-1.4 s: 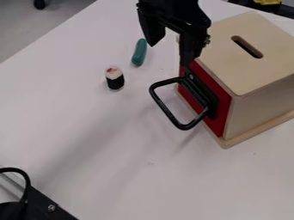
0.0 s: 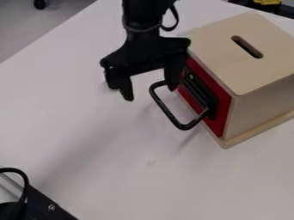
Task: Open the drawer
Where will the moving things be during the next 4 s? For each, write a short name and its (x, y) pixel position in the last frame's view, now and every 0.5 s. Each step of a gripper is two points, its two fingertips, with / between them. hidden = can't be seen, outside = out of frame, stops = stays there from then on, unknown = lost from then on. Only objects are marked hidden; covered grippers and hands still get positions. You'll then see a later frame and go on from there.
red-fronted wooden drawer: (204, 97) (204, 97) (204, 97) (201, 97) (198, 97) (189, 100) (183, 103) (180, 104) (178, 105)
black robot gripper: (130, 100)/(172, 90) (136, 115)/(173, 100) (149, 124)/(184, 110) (153, 126)/(175, 116) (157, 128)/(167, 123) (134, 136)/(145, 131) (117, 141)/(128, 136) (108, 142)/(127, 132) (97, 142)/(131, 124)

